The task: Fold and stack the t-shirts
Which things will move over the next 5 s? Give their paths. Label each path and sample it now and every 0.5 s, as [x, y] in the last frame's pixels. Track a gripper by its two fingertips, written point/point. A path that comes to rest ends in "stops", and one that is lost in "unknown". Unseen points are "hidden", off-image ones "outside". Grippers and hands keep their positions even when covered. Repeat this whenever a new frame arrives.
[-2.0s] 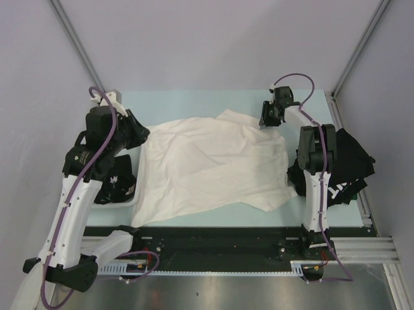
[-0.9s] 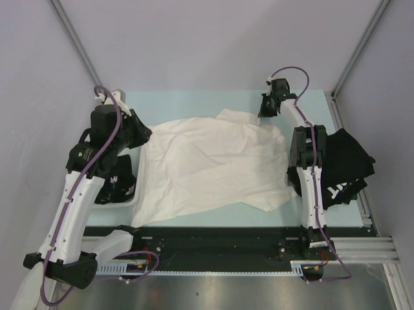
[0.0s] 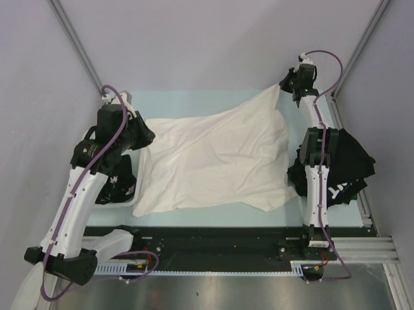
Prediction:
white t-shirt: [217, 159] [222, 153] [224, 151] [224, 151] [224, 151] [224, 151] [224, 151] [224, 151] [220, 149] stops
robot's left gripper: [151, 135]/[154, 134] [153, 136]/[156, 135] [155, 139]/[159, 138] [163, 114]/[172, 113] [167, 104]/[174, 101] [160, 106]/[167, 103] [165, 112]/[169, 109] [167, 110]/[167, 110] [154, 106]/[154, 106] [149, 106]/[150, 105] [158, 93]/[161, 91]
robot's right gripper: [281, 84]/[281, 84] [291, 77]/[291, 77] [293, 80]/[296, 81] [292, 80]/[305, 86] [300, 63]/[321, 68] [272, 79]/[293, 81] [270, 80]/[292, 81] [271, 80]/[294, 80] [267, 84]/[289, 83] [267, 86]/[290, 85] [256, 94]/[280, 89]

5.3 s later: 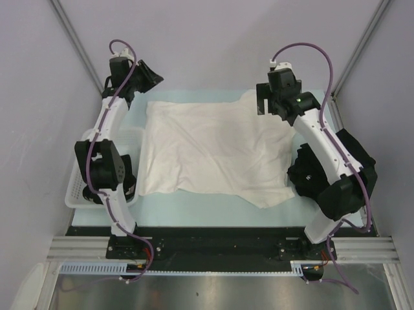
robot's left gripper: [159, 82]/[163, 79] [173, 104]/[181, 101] [173, 111]/[183, 108] [173, 126]/[184, 125] [175, 127]/[186, 125] [174, 127]/[186, 125] [174, 126]/[186, 124] [174, 126]/[186, 124] [173, 127]/[185, 126] [165, 156]/[178, 154] [154, 174]/[168, 172]
robot's right gripper: [264, 108]/[289, 106] [266, 151]/[291, 152] [250, 196]/[274, 192] [241, 208]/[263, 202] [246, 210]/[266, 203] [250, 207]/[265, 202] [254, 208]/[263, 205] [258, 207]/[259, 207] [262, 203]/[262, 203] [261, 200]/[262, 200] [259, 201]/[259, 200]

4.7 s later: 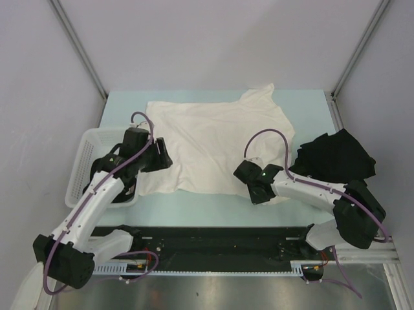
white plastic basket: [106, 168] [106, 168] [106, 168] [106, 168] [106, 168] [105, 168] [104, 167] [98, 167] stops
crumpled black t-shirt: [111, 181] [111, 181] [111, 181] [111, 181] [111, 181] [110, 180] [109, 180] [103, 180] stops
robot's left gripper: [158, 164]/[171, 162] [154, 176]/[168, 174] [151, 181]/[164, 179] [156, 182]/[156, 182] [152, 178]/[152, 178] [146, 179]/[146, 179] [140, 179]/[140, 179] [135, 178]/[135, 178] [136, 178]/[136, 178] [142, 183]/[142, 183] [144, 190]/[144, 190]

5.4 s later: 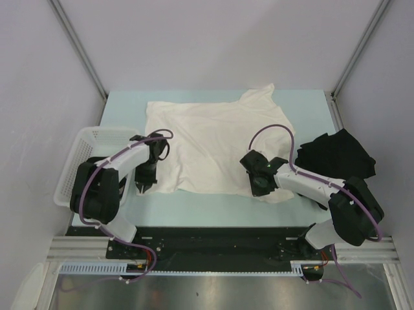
robot's left gripper: [141, 191]/[142, 191] [150, 187]/[155, 187] [152, 190]/[157, 190] [146, 192]/[151, 193] [139, 189]/[145, 190] [131, 182]/[137, 183] [131, 183]/[137, 183] [136, 190]/[141, 189] [136, 190]/[140, 190] [134, 191]/[140, 191] [138, 191]/[143, 190]
robot's right gripper: [258, 194]/[258, 194] [260, 193]/[260, 193] [262, 192]/[262, 192] [262, 192]/[262, 192] [262, 191]/[263, 191] [262, 190]/[262, 190] stops

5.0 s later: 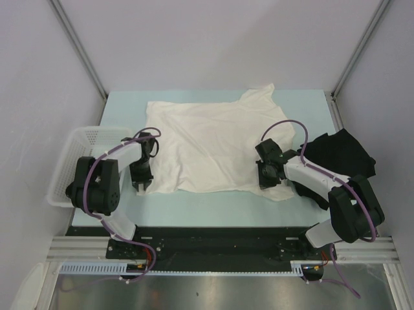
robot's left gripper: [138, 191]/[143, 190] [142, 190]/[142, 190] [146, 198]/[151, 198] [146, 198]/[152, 198] [142, 198]/[148, 198] [141, 196]/[149, 196] [138, 197]/[145, 196] [140, 198]/[146, 197] [145, 199]/[145, 199] [142, 189]/[142, 189] [140, 173]/[140, 173]
robot's right gripper: [262, 187]/[262, 187] [263, 187]/[263, 187] [262, 186]/[262, 186] [262, 186]/[262, 186] [262, 186]/[262, 186] [264, 185]/[264, 185] [265, 185]/[266, 185] [265, 185]/[265, 185] [264, 185]/[265, 185] [265, 183]/[265, 183] [272, 166]/[272, 166]

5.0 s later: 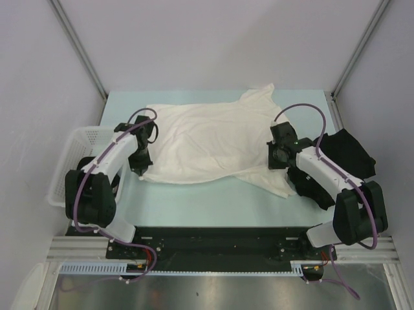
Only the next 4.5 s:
white t-shirt: [219, 141] [220, 136] [220, 134] [220, 133] stops
robot's left gripper: [140, 175]/[140, 175] [138, 162]/[138, 162] [136, 149]/[136, 149] [136, 142]/[136, 142] [139, 138]/[139, 138] [139, 135]/[139, 135] [142, 136]/[142, 136] [144, 136]/[144, 136] [142, 139]/[144, 139] [140, 136]/[145, 136]
robot's right gripper: [271, 167]/[271, 167] [273, 157]/[273, 157] [269, 144]/[269, 144] [272, 141]/[272, 141] [274, 135]/[274, 135] [274, 135]/[274, 135] [273, 134]/[273, 134] [273, 136]/[273, 136] [274, 134]/[278, 134] [275, 121]/[281, 120]

